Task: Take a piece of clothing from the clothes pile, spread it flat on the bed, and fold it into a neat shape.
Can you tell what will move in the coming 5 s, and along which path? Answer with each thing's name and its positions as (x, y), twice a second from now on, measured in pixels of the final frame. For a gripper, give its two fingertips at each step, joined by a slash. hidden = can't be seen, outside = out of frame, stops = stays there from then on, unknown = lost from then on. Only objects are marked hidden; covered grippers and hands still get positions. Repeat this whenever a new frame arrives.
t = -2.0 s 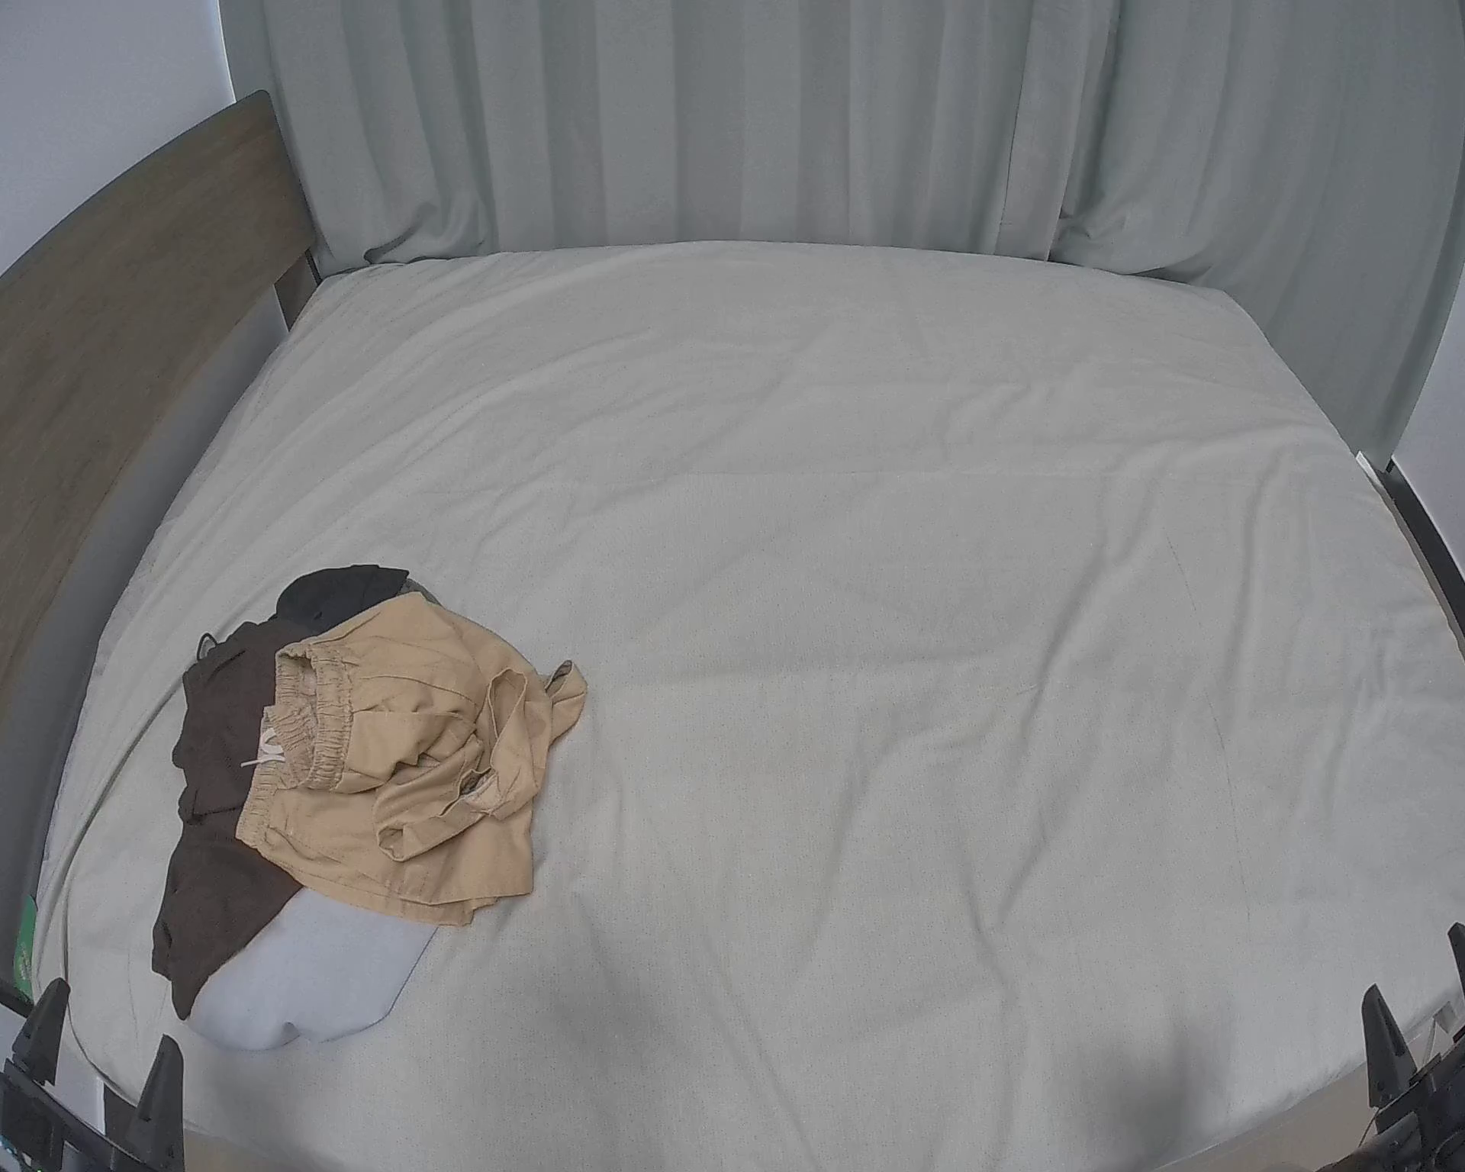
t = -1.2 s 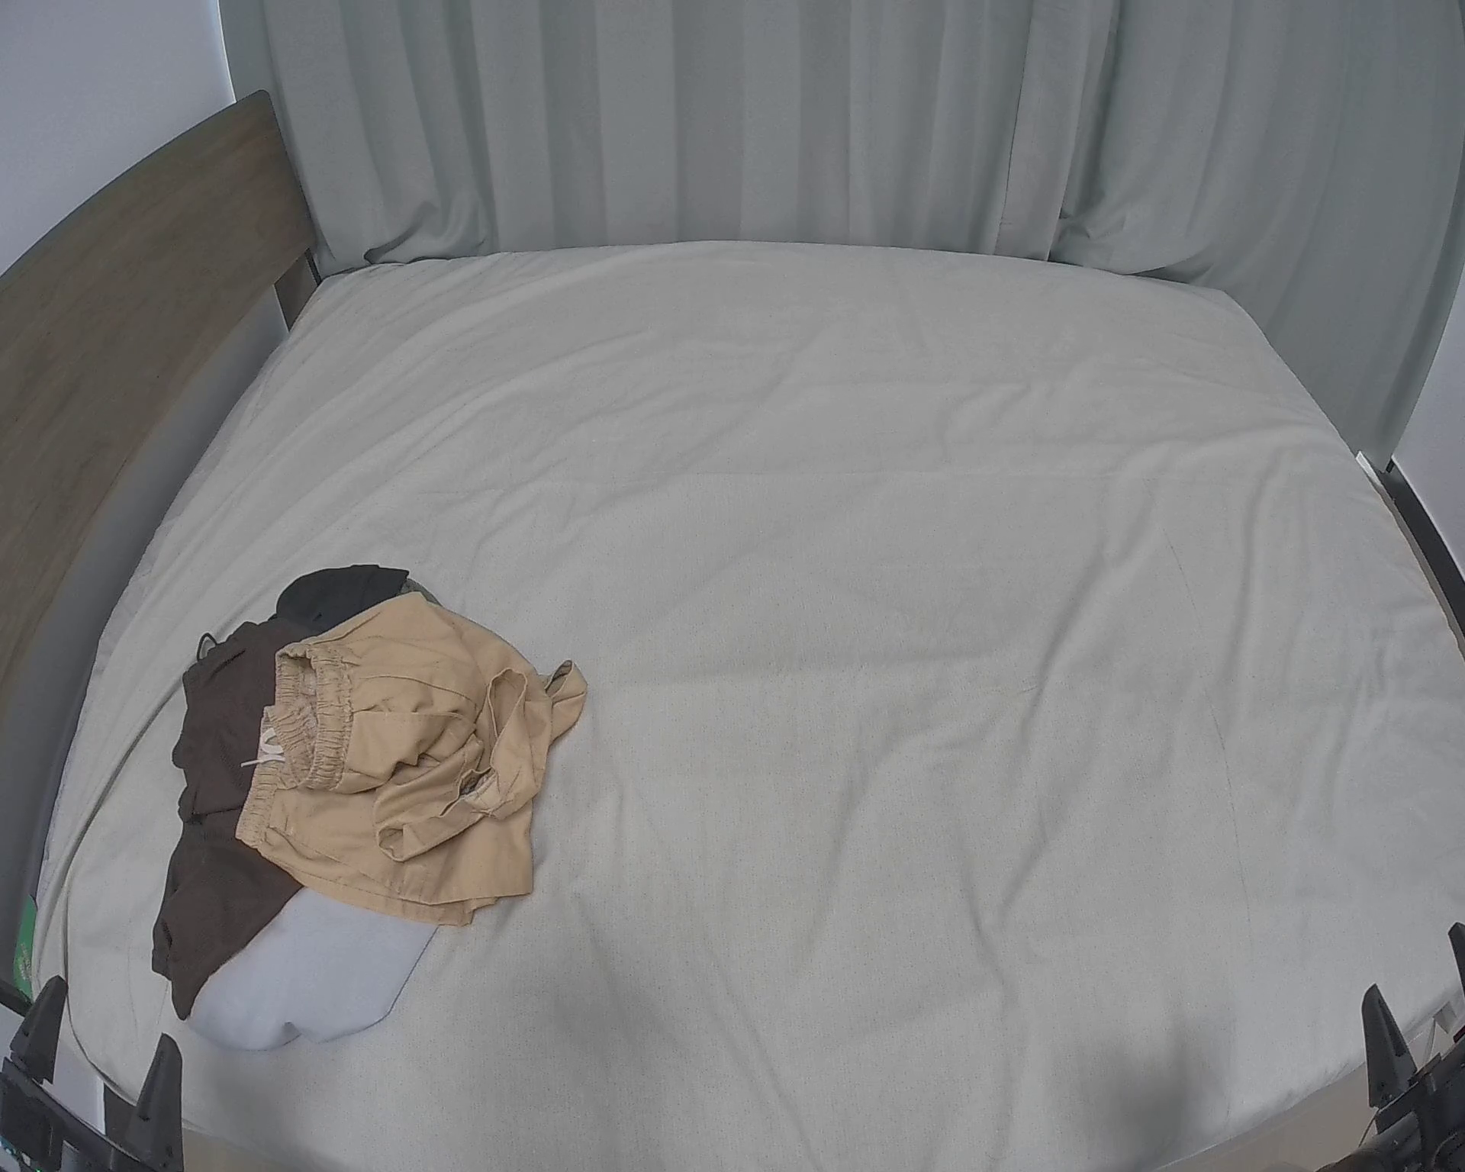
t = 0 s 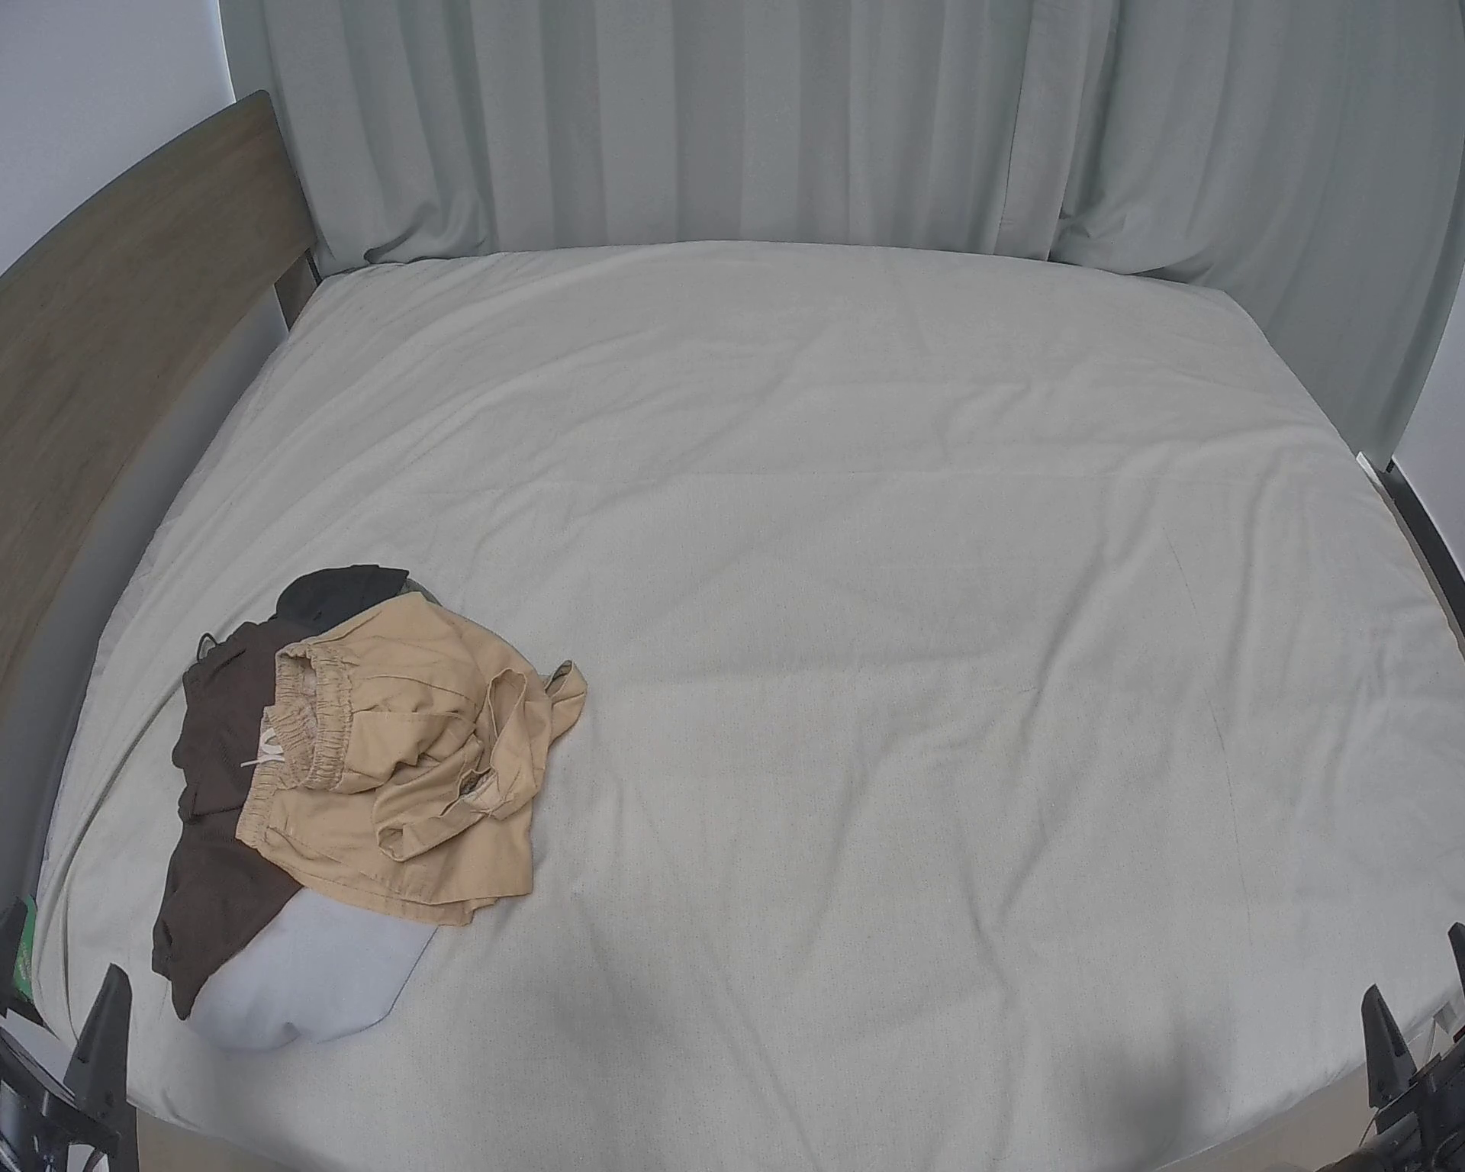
robot's left gripper: (26, 904)/(119, 970) (56, 889)/(136, 954) (97, 877)/(166, 924) (144, 815)/(209, 831) (185, 783)/(245, 789) (207, 746)/(265, 739) (232, 703)/(289, 686) (242, 709)/(297, 686) (271, 712)/(326, 690) (300, 706)/(356, 684) (342, 708)/(401, 691)

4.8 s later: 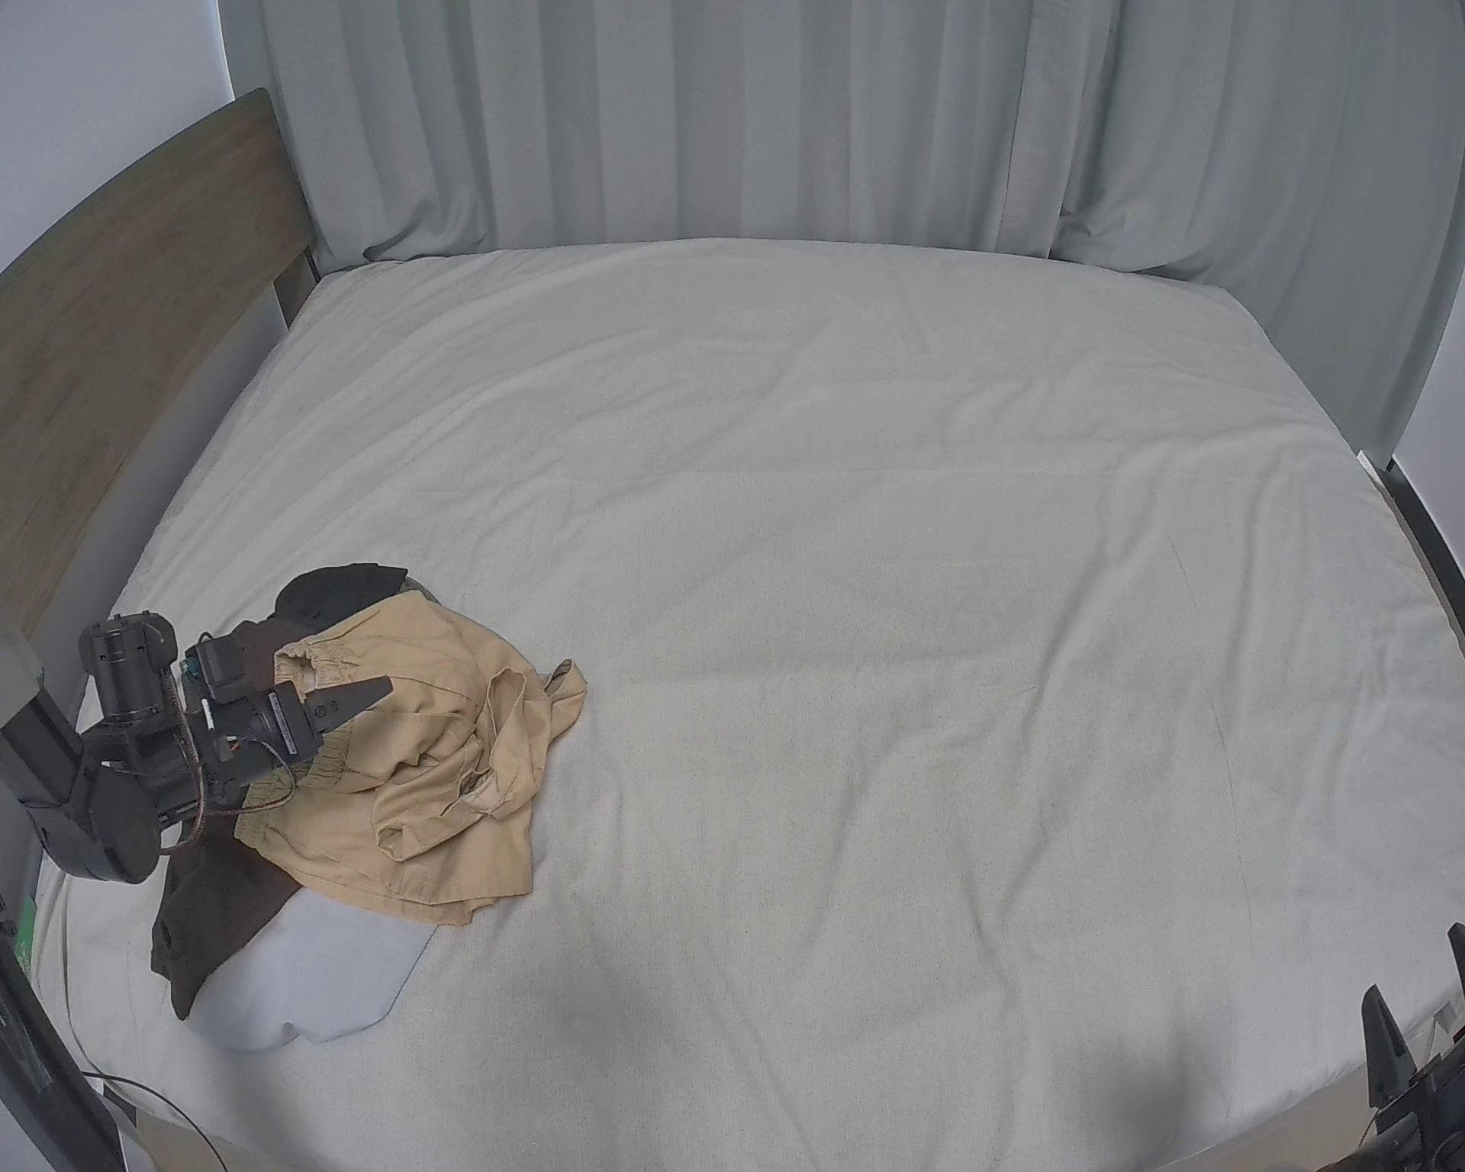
tan drawstring shorts: (410, 762) (410, 762) (412, 763) (413, 764) (414, 764) (419, 767) (430, 772) (442, 777) (450, 775) (462, 760) (501, 737)
robot's left gripper: (330, 707)/(389, 688) (350, 706)/(412, 691) (382, 706)/(389, 705) (382, 710)/(385, 709) (377, 719)/(380, 719) (380, 718)/(384, 717) (390, 695)/(393, 694) (392, 701)/(395, 701) (374, 648)/(376, 646) (385, 595)/(385, 589) (385, 488)/(383, 479)

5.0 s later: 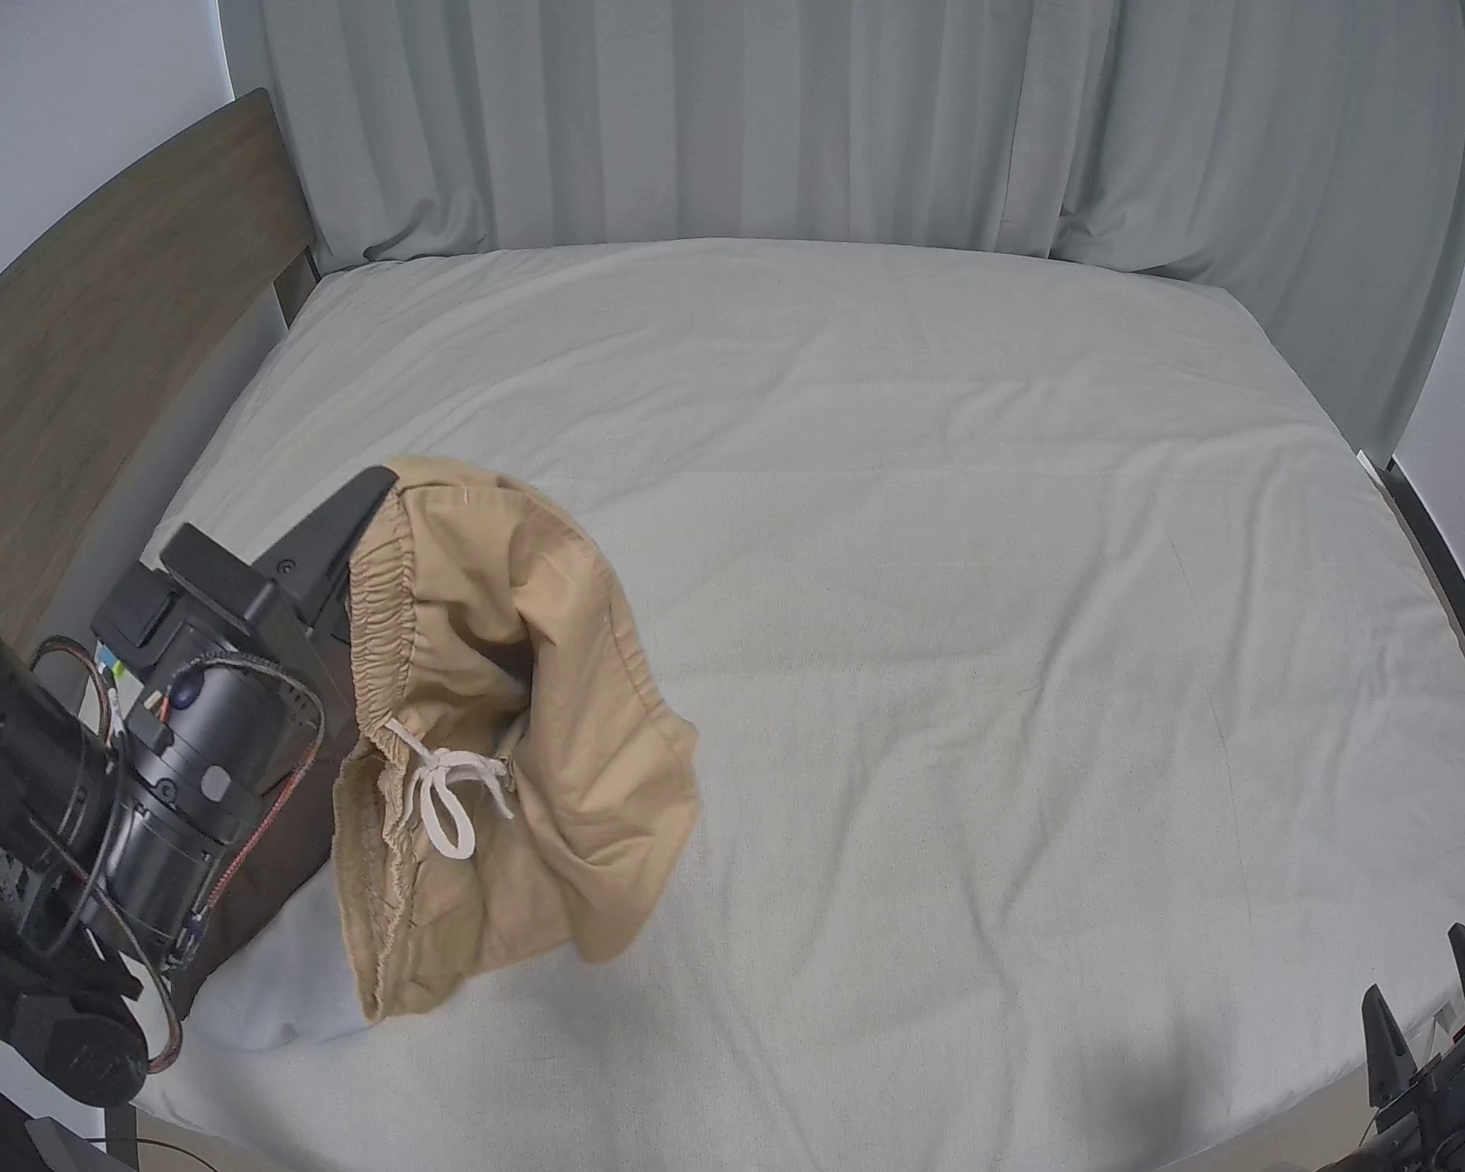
tan drawstring shorts: (501, 737) (524, 754) (551, 776) (669, 814) (989, 833) (922, 854) (855, 875) (821, 883) (810, 882) stops
robot's left gripper: (385, 488)/(383, 479) (374, 481)/(371, 472) (418, 549)/(417, 541) (756, 663)/(761, 658) (1224, 513)/(1234, 503) (889, 527)/(894, 520) (731, 709)/(736, 706) (597, 687)/(602, 684) (547, 711)/(552, 710) (542, 725)/(547, 723) (541, 712)/(546, 710)

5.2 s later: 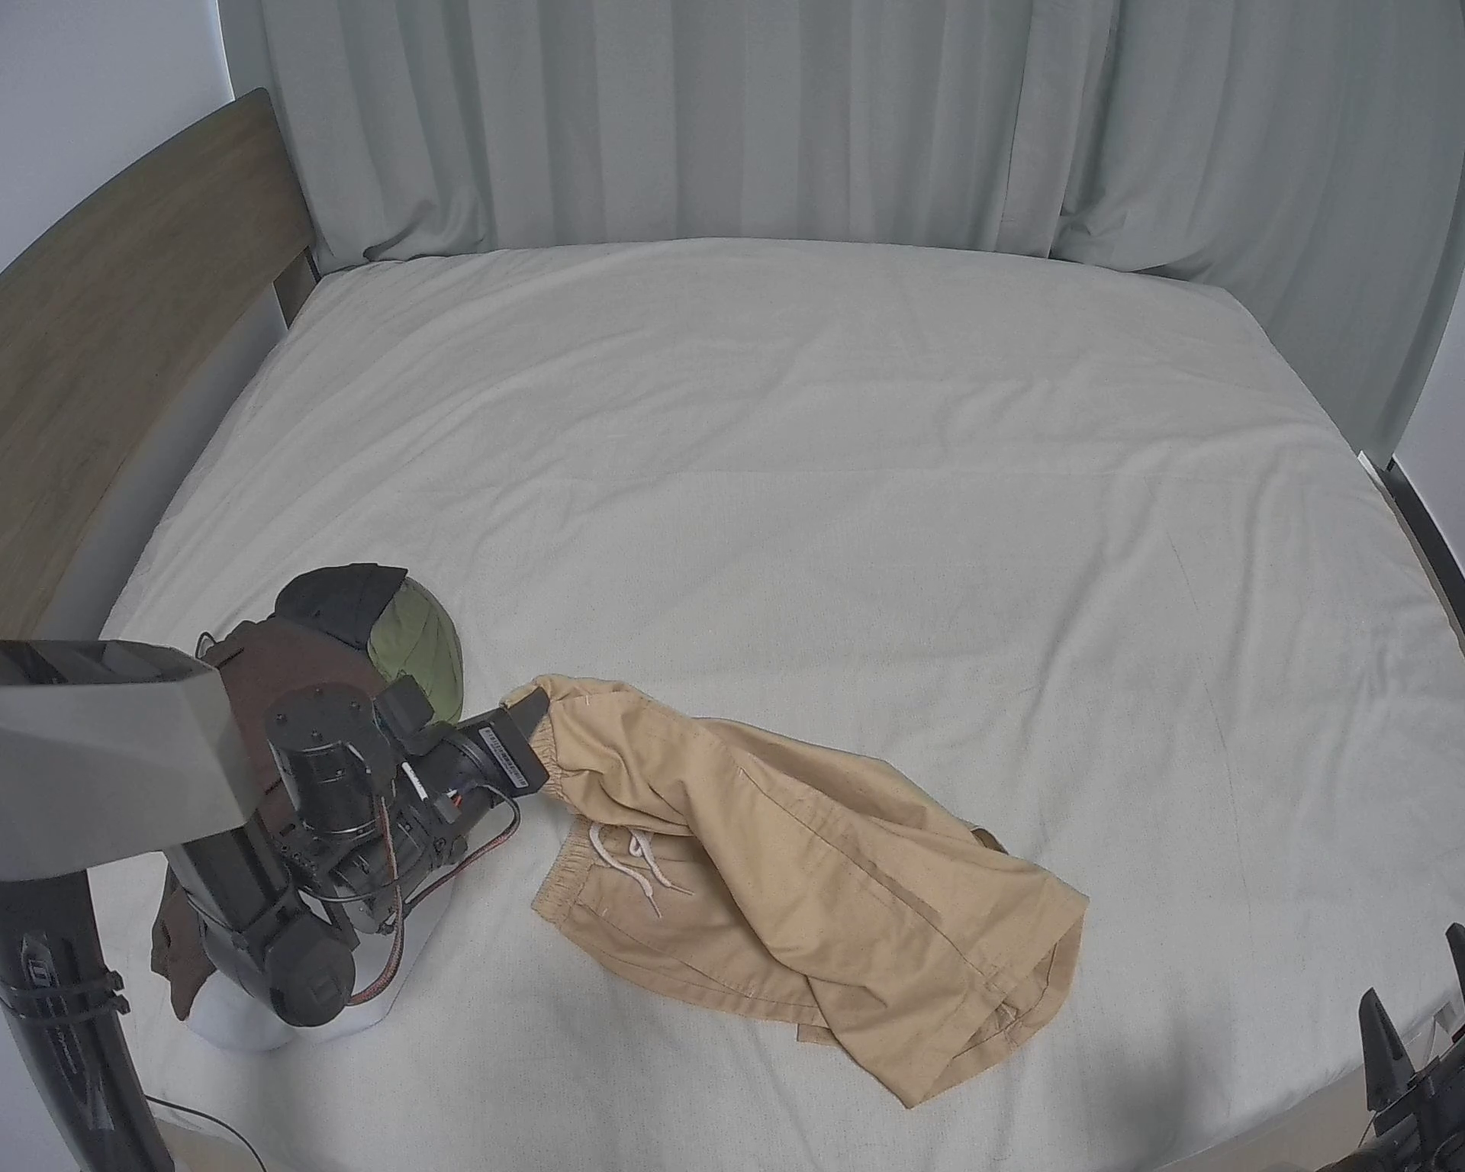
robot's left gripper: (538, 700)/(543, 699) (526, 691)/(532, 689) (527, 695)/(532, 694) (530, 698)/(536, 696) (532, 702)/(537, 700) (527, 709)/(533, 708) (526, 695)/(532, 694) (512, 687)/(518, 686) (507, 696)/(512, 695) stops
robot's right gripper: (1371, 990)/(1452, 927) (1370, 992)/(1452, 926) (1371, 991)/(1453, 925) outside (1405, 913)/outside (1300, 975)/(1357, 854) (1252, 953)/(1293, 841) (1204, 922)/(1232, 844) (1095, 902)/(1142, 852) (1040, 950)/(1098, 915) (1012, 953)/(1074, 926)

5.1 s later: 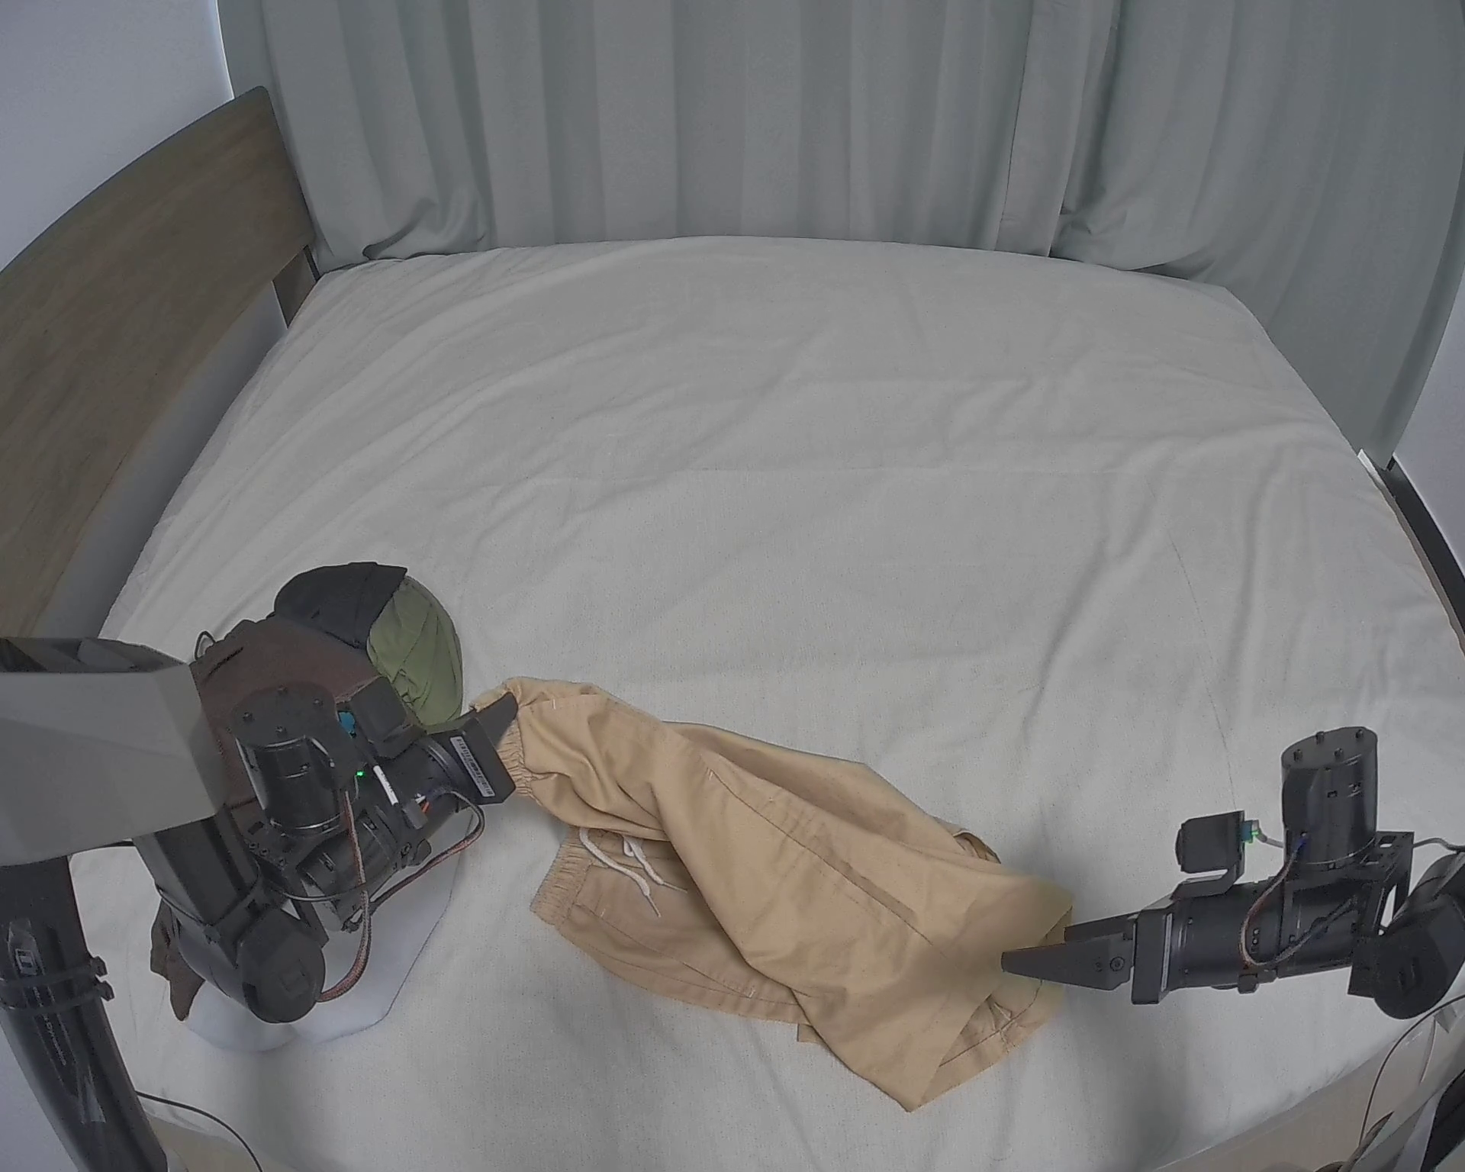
tan drawstring shorts: (781, 877) (781, 877) (781, 877) (781, 877) (781, 877) (781, 877) (789, 874) (799, 866) (808, 854) (797, 865) (797, 861)
robot's right gripper: (1005, 955)/(1067, 929) (967, 975)/(1033, 957) (947, 984)/(1013, 968) (933, 999)/(1000, 988) (920, 994)/(988, 984) (950, 971)/(961, 969) (1009, 879)/(1013, 879) (1059, 783)/(1062, 783) (1062, 764)/(1063, 764) (1036, 827)/(1039, 827) (999, 796)/(1047, 799)

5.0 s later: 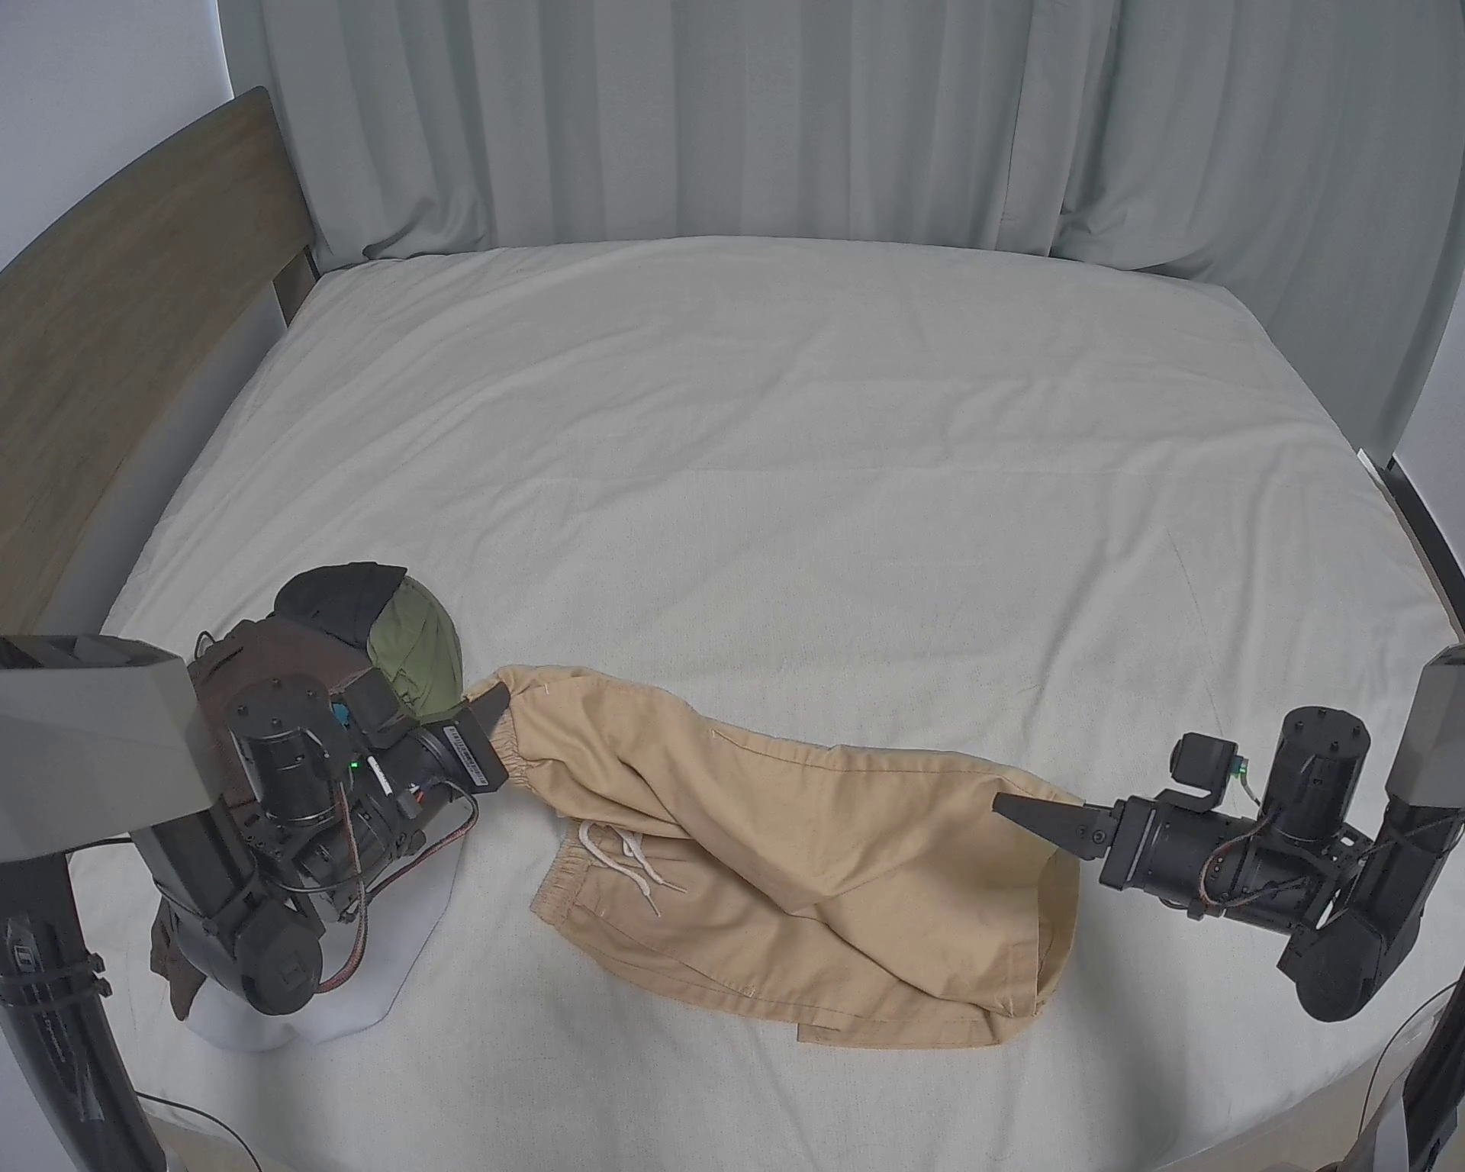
tan drawstring shorts: (797, 861) (797, 860) (797, 859) (797, 857) (797, 846) (791, 828) (781, 815) (771, 814) (765, 812) (770, 800) (778, 783)
robot's left gripper: (500, 695)/(505, 694) (500, 693)/(505, 692) (499, 692)/(504, 691) (499, 691)/(504, 690) (496, 669)/(502, 667) (485, 629)/(490, 628) (460, 611)/(465, 609) (433, 617)/(437, 616) (429, 649)/(433, 649) (436, 634)/(440, 634) (430, 618)/(434, 617)
robot's right gripper: (999, 796)/(1047, 799) (972, 774)/(1024, 780) (941, 751)/(997, 764) (973, 757)/(976, 757) (982, 729)/(984, 730) (976, 693)/(978, 694) (981, 671)/(984, 671) (991, 647)/(993, 647) (994, 638)/(996, 639) (1019, 617)/(1021, 617) (1052, 599)/(1055, 599)

